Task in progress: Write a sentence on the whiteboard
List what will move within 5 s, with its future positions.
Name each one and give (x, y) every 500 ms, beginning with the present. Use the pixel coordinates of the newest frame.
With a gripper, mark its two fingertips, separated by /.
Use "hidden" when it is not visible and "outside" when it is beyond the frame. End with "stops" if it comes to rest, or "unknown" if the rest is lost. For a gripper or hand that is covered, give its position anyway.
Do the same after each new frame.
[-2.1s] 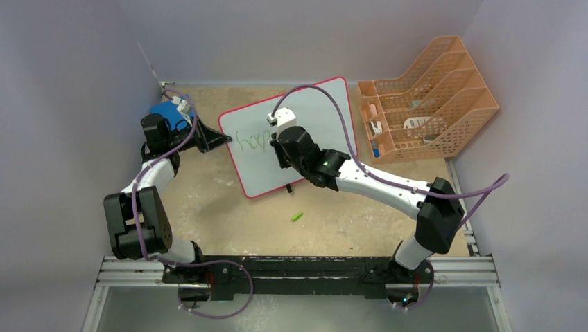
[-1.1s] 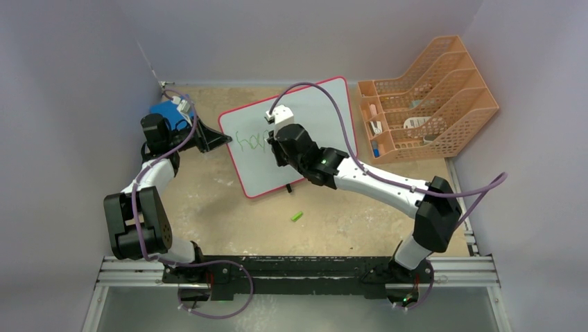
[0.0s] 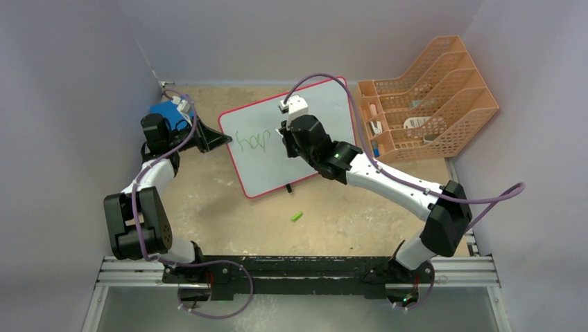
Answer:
green marker pen: (284, 137) (283, 138) (282, 138) (281, 144) (280, 150) (281, 146) (282, 141) stops
robot's right gripper: (285, 138)/(287, 137) (284, 139)/(286, 139) (284, 140)/(285, 140) (284, 142)/(286, 142) (283, 152)/(284, 151) (284, 155)/(286, 155) (283, 146)/(285, 146) (284, 139)/(285, 138) stops

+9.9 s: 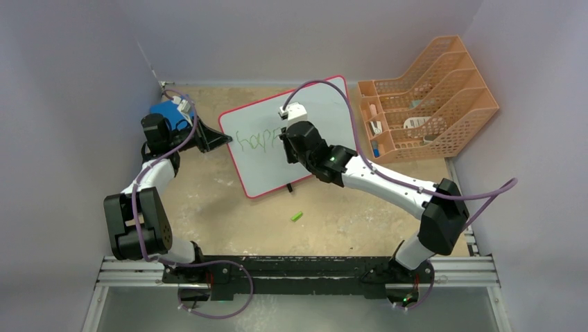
green marker pen: (286, 140) (289, 137) (293, 133) (293, 133) (291, 135) (290, 135) (291, 132) (293, 131) (294, 133) stops
robot's right gripper: (288, 144)/(289, 143) (291, 141)/(293, 141) (295, 133)/(297, 132) (296, 134)/(297, 133) (294, 138)/(295, 137) (293, 137)/(294, 136) (295, 135)/(296, 134) (296, 134)/(297, 133) (297, 135)/(298, 135) stops

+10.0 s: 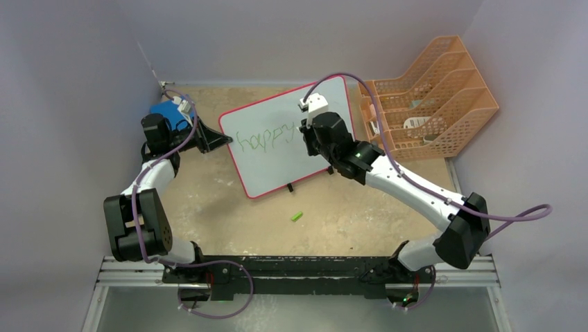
green marker pen: (305, 134) (314, 131) (320, 128) (320, 127) (318, 128) (316, 128) (316, 126) (315, 124) (314, 126) (314, 128) (313, 131)
robot's right gripper: (307, 135)/(308, 135) (320, 133)/(321, 133) (322, 132)/(323, 131) (322, 130)/(323, 129) (319, 132)/(320, 132) (318, 132)/(319, 132) (317, 130)/(318, 129) (316, 127)/(317, 127) (314, 129)/(315, 129) (314, 131)/(315, 131) (316, 135)/(317, 134)

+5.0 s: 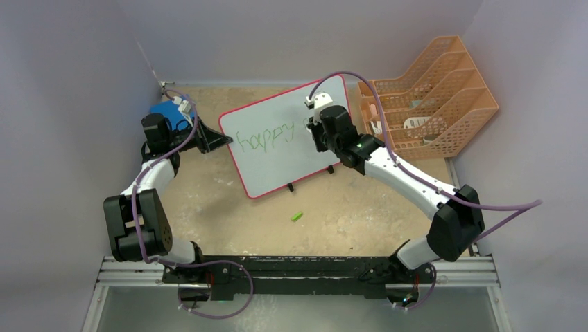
green marker pen: (313, 131) (314, 129) (314, 125) (314, 119) (313, 113) (313, 114) (313, 116) (313, 119) (314, 124) (315, 126) (316, 128)
robot's right gripper: (316, 135)/(317, 134) (319, 133)/(320, 133) (317, 129)/(318, 129) (316, 122)/(317, 121) (316, 115)/(317, 114) (314, 117)/(315, 117) (314, 119)/(315, 119) (315, 121)/(316, 121) (316, 126)/(318, 126) (318, 131)/(319, 130) (318, 133)/(319, 132)

